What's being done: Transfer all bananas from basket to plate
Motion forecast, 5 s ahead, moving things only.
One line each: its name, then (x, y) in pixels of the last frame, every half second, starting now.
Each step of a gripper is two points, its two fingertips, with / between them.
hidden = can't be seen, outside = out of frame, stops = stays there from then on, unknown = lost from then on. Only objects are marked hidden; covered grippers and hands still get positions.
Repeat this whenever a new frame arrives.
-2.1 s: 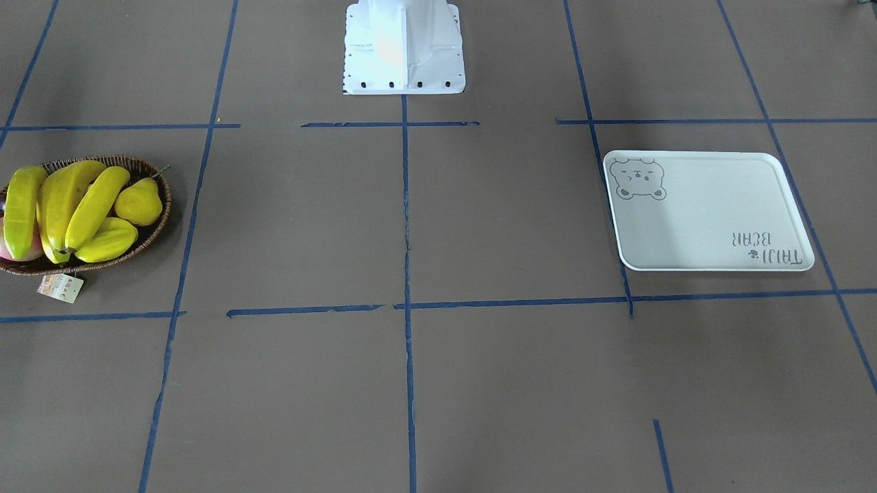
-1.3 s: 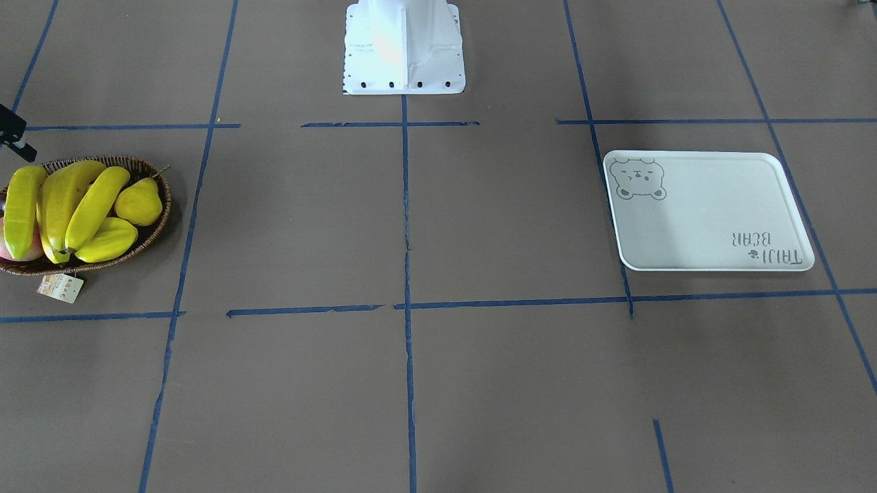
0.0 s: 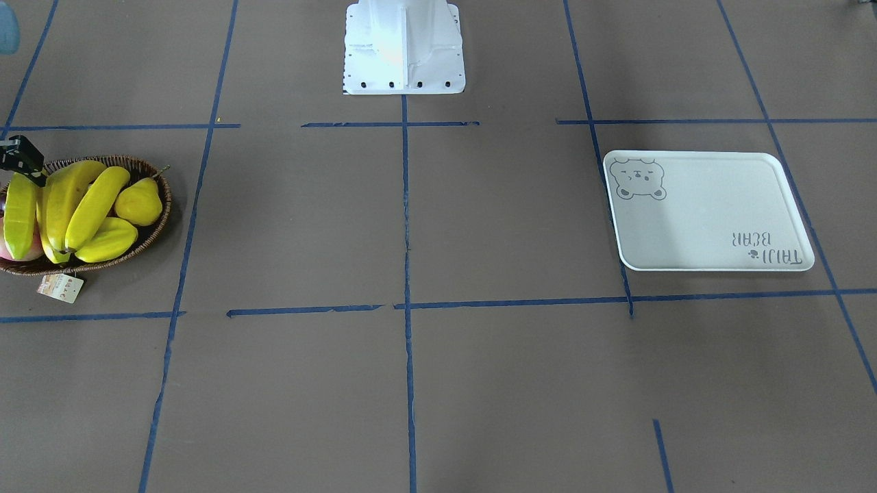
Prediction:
greenish-yellow banana: (22, 210) (14, 198) (6, 187) (13, 182) (37, 184) (155, 186) (262, 170) (353, 147) (389, 135) (406, 127) (407, 123)
robot's left gripper: outside outside outside outside outside (874, 183)/(832, 180) (720, 211)/(685, 208) (578, 186)/(546, 183) (478, 138)/(443, 129) (434, 126)/(398, 115) (416, 123)/(380, 110)
robot's right gripper: (46, 183)/(4, 189) (44, 187)/(12, 191) (18, 187)/outside outside (30, 149)/(2, 156) (182, 150)/(159, 156) (291, 147)/(272, 154) (376, 118)/(358, 126) (412, 98)/(394, 109) (418, 92)/(400, 103) (421, 87)/(404, 99)

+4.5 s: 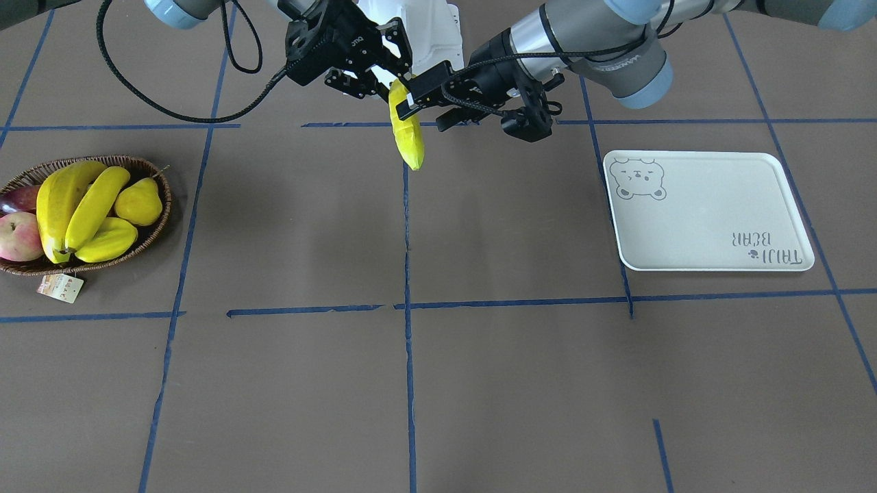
greenish-yellow banana: (406, 127) (406, 123) (407, 118) (408, 114) (464, 142) (551, 186) (674, 208) (751, 212) (768, 212) stops
robot's left gripper: (436, 126)/(400, 115) (416, 123)/(380, 110) (405, 124)/(384, 117) (404, 122)/(390, 117) (426, 147)/(413, 145) (535, 205)/(522, 208) (683, 223)/(670, 227) (761, 228)/(747, 233) (773, 221)/(760, 226) (783, 213)/(753, 224) (779, 210)/(740, 220)
robot's right gripper: (418, 92)/(400, 104) (421, 87)/(404, 99) (421, 86)/(403, 97) (425, 79)/(398, 97) (422, 63)/(378, 94) (386, 80)/(341, 108) (345, 109)/(299, 130) (335, 115)/(288, 134) (327, 118)/(280, 136) (311, 125)/(265, 142) (221, 153)/(170, 165)

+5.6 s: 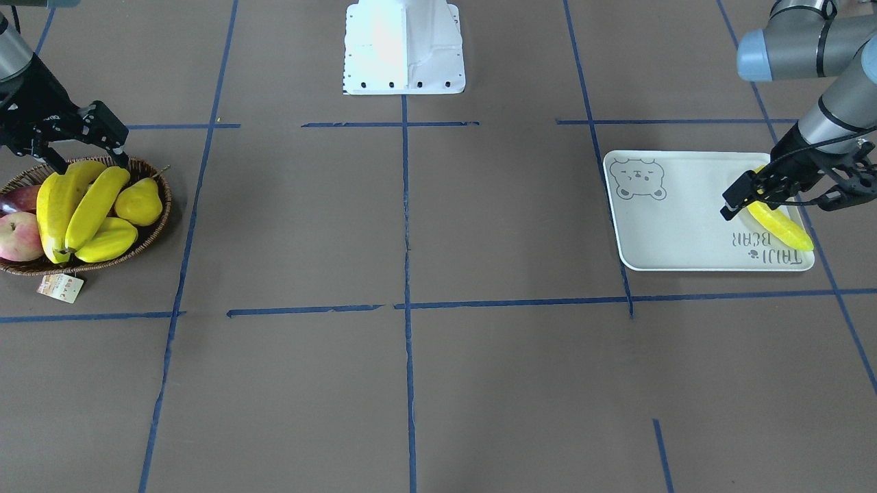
yellow banana: (96, 207) (96, 207) (96, 207) (96, 207) (96, 207) (96, 207) (95, 208) (90, 206) (93, 197) (181, 173) (269, 149)
robot's left gripper: (767, 207)/(725, 216) (762, 208)/(721, 217) (757, 209)/(716, 218) (751, 206)/(710, 215) (750, 206)/(709, 215) (750, 205)/(708, 214) (750, 205)/(709, 214) (750, 204)/(709, 213) (750, 205)/(708, 213) (719, 207)/(678, 215) (569, 193)/(532, 196)
robot's right gripper: (126, 165)/(70, 171) (119, 183)/(68, 181) (126, 183)/(84, 180) (127, 185)/(91, 182) (129, 186)/(94, 183) (129, 188)/(94, 185) (128, 191)/(95, 188) (122, 191)/(97, 189) (106, 176)/(81, 174) (146, 133)/(123, 137) (264, 115)/(243, 126)

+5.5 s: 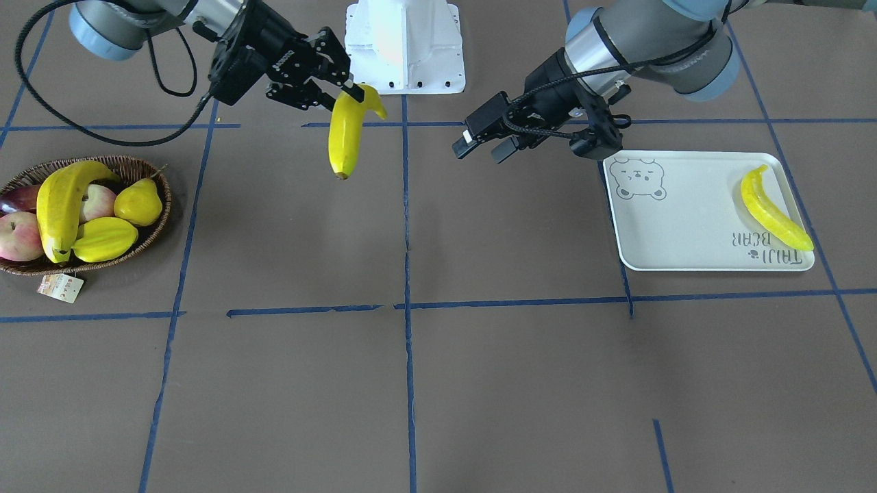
yellow banana: (348, 127) (378, 119) (408, 110) (416, 108) (418, 107) (471, 129) (567, 173) (636, 195) (684, 201) (729, 207) (729, 207)
robot's left gripper: (492, 159)/(457, 154) (448, 140)/(409, 132) (429, 125)/(390, 116) (422, 119)/(386, 109) (411, 121)/(395, 115) (429, 139)/(414, 134) (543, 200)/(529, 201) (683, 209)/(669, 213) (731, 209)/(717, 214) (742, 207)/(721, 214) (746, 196)/(703, 204)
robot's right gripper: (366, 98)/(349, 112) (424, 77)/(407, 92) (430, 73)/(413, 89) (431, 72)/(414, 88) (432, 68)/(411, 88) (428, 46)/(392, 82) (375, 74)/(339, 104) (304, 123)/(264, 142) (274, 143)/(231, 157) (256, 150)/(212, 163) (202, 158)/(156, 168)

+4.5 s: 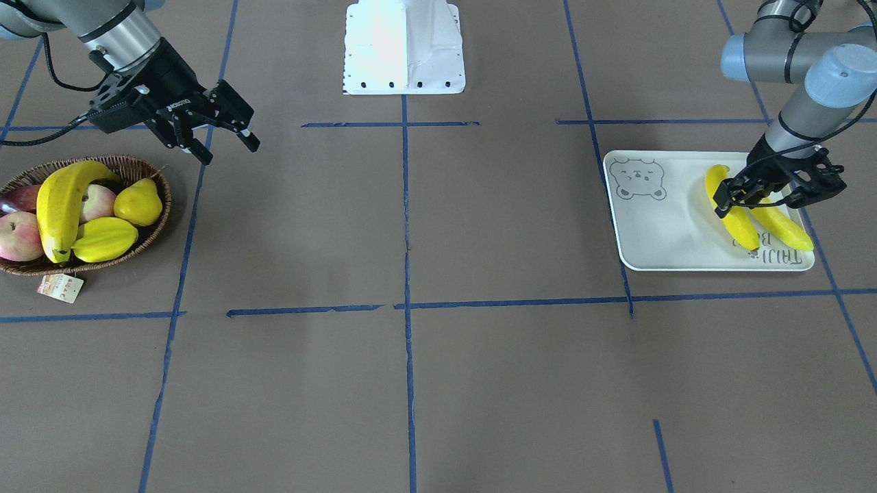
large curved yellow banana: (63, 201) (63, 201) (63, 201) (63, 201) (63, 201) (62, 200) (56, 196) (50, 191) (63, 185) (165, 170) (267, 156)
robot's left gripper: (741, 208)/(722, 214) (747, 197)/(705, 205) (705, 172)/(660, 183) (632, 163)/(589, 174) (613, 160)/(570, 171) (610, 161)/(567, 171) (609, 162)/(566, 173) (609, 163)/(566, 174) (607, 163)/(564, 173) (577, 159)/(533, 168) (514, 155)/(474, 156)
robot's right gripper: (257, 150)/(214, 162) (206, 158)/(160, 168) (143, 161)/(94, 167) (102, 168)/(52, 170) (94, 178)/(45, 179) (94, 181)/(50, 182) (92, 184)/(55, 184) (87, 184)/(65, 185) (55, 170)/(35, 171) (104, 158)/(86, 165) (263, 141)/(245, 151)

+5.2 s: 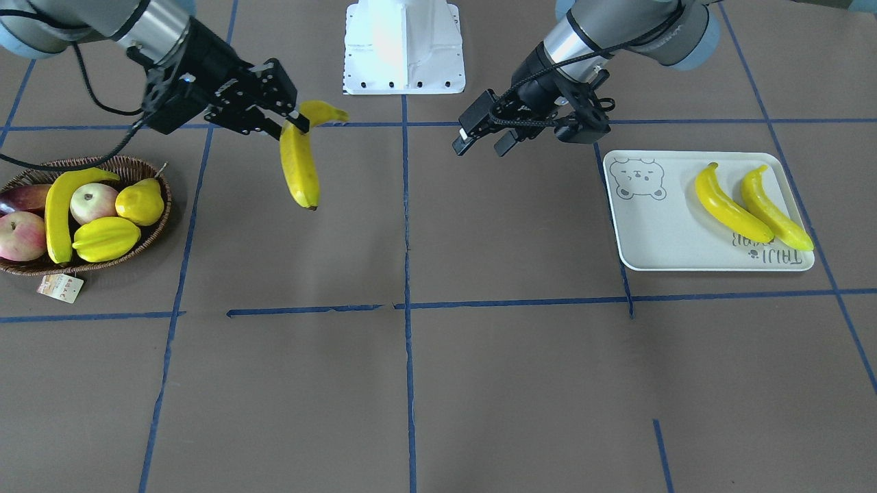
large curved yellow banana: (302, 151) (358, 125) (397, 107) (399, 109) (401, 110) (434, 124) (557, 176) (624, 187) (681, 191) (689, 200) (692, 209)
robot's left gripper: (496, 153)/(458, 152) (458, 141)/(423, 134) (426, 132)/(392, 123) (411, 127)/(377, 117) (398, 126)/(385, 123) (415, 138)/(402, 135) (552, 198)/(539, 201) (663, 209)/(652, 215) (691, 209)/(680, 216) (706, 213)/(688, 222) (695, 186)/(660, 198)
robot's right gripper: (308, 129)/(290, 139) (387, 94)/(368, 106) (405, 81)/(387, 95) (407, 80)/(389, 94) (408, 78)/(387, 94) (408, 57)/(366, 90) (364, 75)/(323, 104) (329, 98)/(288, 122) (310, 110)/(268, 131) (267, 128)/(224, 146) (185, 143)/(140, 155)

